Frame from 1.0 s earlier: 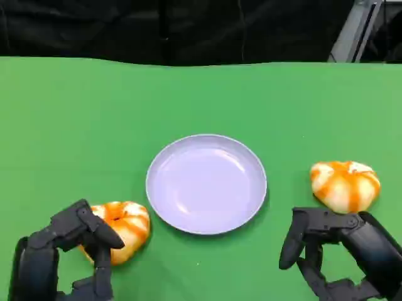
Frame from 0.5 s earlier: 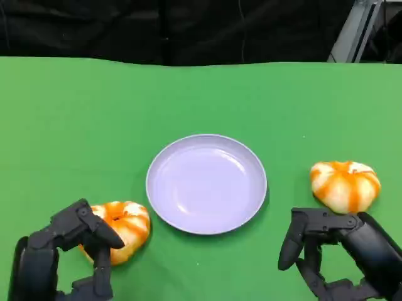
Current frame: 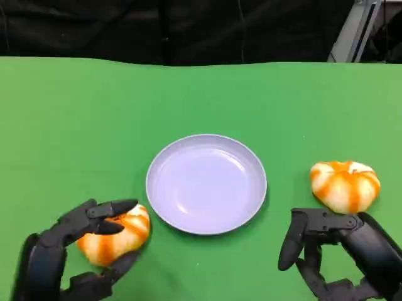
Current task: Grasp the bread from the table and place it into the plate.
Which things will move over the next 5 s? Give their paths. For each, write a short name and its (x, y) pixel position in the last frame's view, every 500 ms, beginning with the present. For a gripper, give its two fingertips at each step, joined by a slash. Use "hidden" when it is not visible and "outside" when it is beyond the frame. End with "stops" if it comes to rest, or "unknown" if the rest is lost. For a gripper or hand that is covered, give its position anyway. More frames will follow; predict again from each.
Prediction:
orange-striped bread roll: (114, 233) (114, 233) (112, 229) (106, 213) (114, 185) (155, 167) (195, 182) (209, 199) stops
left gripper: (136, 253)/(136, 202) (129, 267)/(135, 200) (122, 259)/(129, 202) (118, 233)/(120, 197) (126, 208)/(125, 174) (164, 190)/(167, 155) (182, 193)/(204, 146) (183, 206)/(208, 136) (172, 218)/(184, 150) (139, 236)/(155, 202) (99, 249)/(128, 248)

